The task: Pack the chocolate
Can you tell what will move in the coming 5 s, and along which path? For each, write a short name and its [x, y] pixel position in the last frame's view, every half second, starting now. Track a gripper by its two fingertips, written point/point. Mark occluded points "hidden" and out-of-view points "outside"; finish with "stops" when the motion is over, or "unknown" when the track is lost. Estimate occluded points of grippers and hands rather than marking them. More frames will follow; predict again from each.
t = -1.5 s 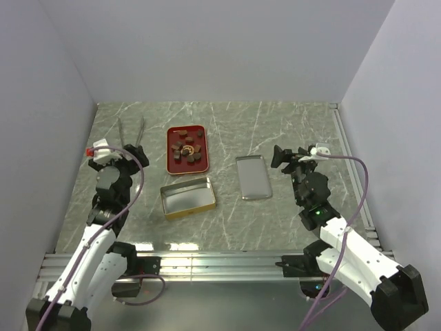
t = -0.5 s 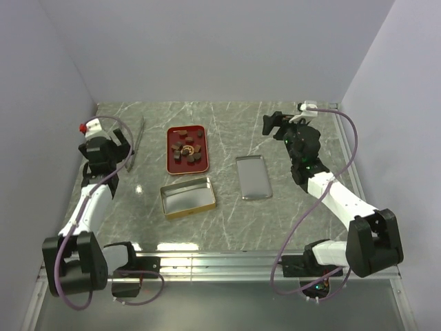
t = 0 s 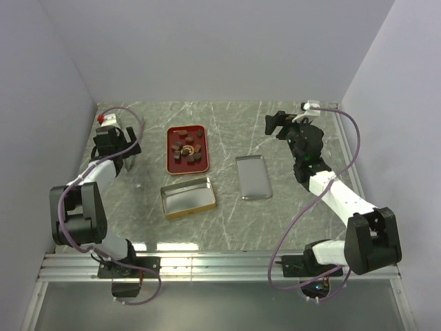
metal tongs: [130, 143] [130, 143] [130, 143] [131, 143] [131, 143] [134, 140] [147, 135] [170, 142] [177, 147] [181, 150] [182, 151]
robot's left gripper: [115, 151]/[136, 146] [122, 153]/[143, 149] [119, 155]/[140, 151] [122, 153]/[138, 150] [126, 155]/[136, 154] [128, 146]/[138, 145] [140, 142]/[150, 142] [163, 149]/[172, 150] [168, 154]/[177, 156] [170, 156]/[180, 158] [173, 156]/[182, 158]

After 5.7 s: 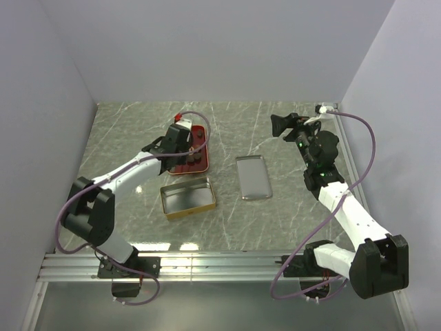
metal tongs: [183, 151] [184, 156] [184, 168] [181, 182] [183, 189] [183, 195] [181, 193] [175, 184] [177, 172] stops
round brown chocolate: hidden hidden hidden hidden hidden hidden [203, 185] [201, 195] stops
robot's left gripper: [174, 155]/[181, 157] [176, 158]/[182, 159] [178, 172]/[185, 173] [174, 190]/[180, 191] [175, 195]/[182, 196] [172, 201]/[179, 202] [170, 202]/[180, 204] [165, 191]/[176, 192] [164, 178]/[175, 179] [163, 172]/[174, 173] [166, 174]/[177, 176]
robot's right gripper: [273, 115]/[291, 116] [272, 115]/[290, 116] [271, 118]/[289, 118] [271, 118]/[289, 118] [270, 119]/[288, 120] [268, 121]/[285, 122] [265, 121]/[283, 122] [265, 121]/[282, 121] stops

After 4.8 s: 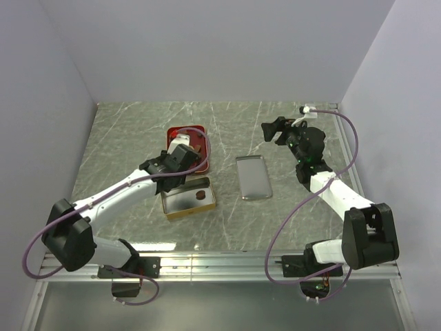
metal tongs: [177, 170] [177, 172] [177, 171] [183, 171] [189, 177] [189, 187] [186, 194] [185, 196] [182, 194] [179, 177] [173, 155]
dark chocolate piece: hidden hidden hidden hidden [209, 159] [210, 169] [205, 178] [205, 186] stops
robot's left gripper: [166, 173]/[177, 174] [167, 175]/[177, 177] [167, 177]/[174, 178] [170, 175]/[177, 176] [184, 183]/[190, 185] [181, 193]/[187, 194] [177, 200]/[183, 201] [174, 202]/[182, 204] [172, 201]/[180, 202] [169, 184]/[179, 186] [164, 164]/[175, 165]

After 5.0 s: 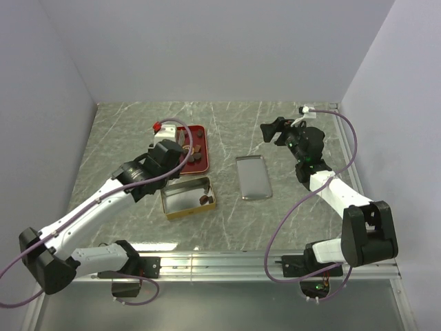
metal tongs: [173, 155] [174, 156] [175, 160] [175, 161] [174, 162] [174, 162] [176, 162] [179, 163] [182, 175] [184, 182] [185, 188]
robot's left gripper: [164, 165]/[175, 165] [166, 164]/[177, 165] [170, 167]/[180, 168] [167, 169]/[178, 169] [166, 169]/[176, 169] [167, 169]/[174, 169] [170, 170]/[175, 171] [171, 174]/[177, 175] [176, 183]/[181, 184] [179, 186]/[184, 188] [176, 193]/[182, 194]

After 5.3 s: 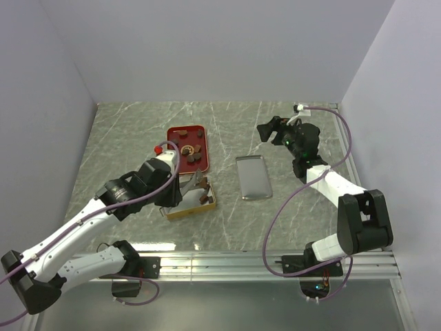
metal tongs: [183, 192] [180, 186] [177, 170] [181, 157] [184, 152] [183, 151] [182, 150] [181, 150] [180, 149] [182, 150] [184, 164]
robot's left gripper: [175, 197]/[181, 198] [173, 195]/[181, 197] [166, 173]/[175, 173] [173, 161]/[182, 162] [172, 160]/[180, 161] [172, 159]/[181, 160] [169, 159]/[178, 160] [170, 158]/[178, 159] [171, 157]/[177, 157] [176, 155]/[182, 156] [179, 167]/[186, 168]

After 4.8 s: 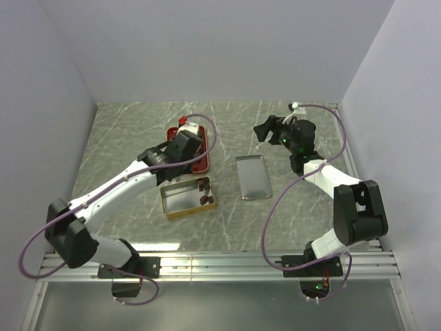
metal tongs: [183, 157] [187, 176] [185, 187] [185, 186] [185, 172] [186, 157] [187, 147] stops
brown square chocolate: hidden hidden [197, 185] [197, 198] stops
robot's left gripper: [179, 162]/[186, 164] [179, 178]/[186, 180] [175, 190]/[182, 193] [173, 189]/[182, 192] [169, 173]/[178, 174] [171, 153]/[180, 154] [176, 151]/[184, 152] [175, 149]/[184, 151] [175, 150]/[183, 151] [177, 150]/[185, 152] [178, 151]/[185, 152]

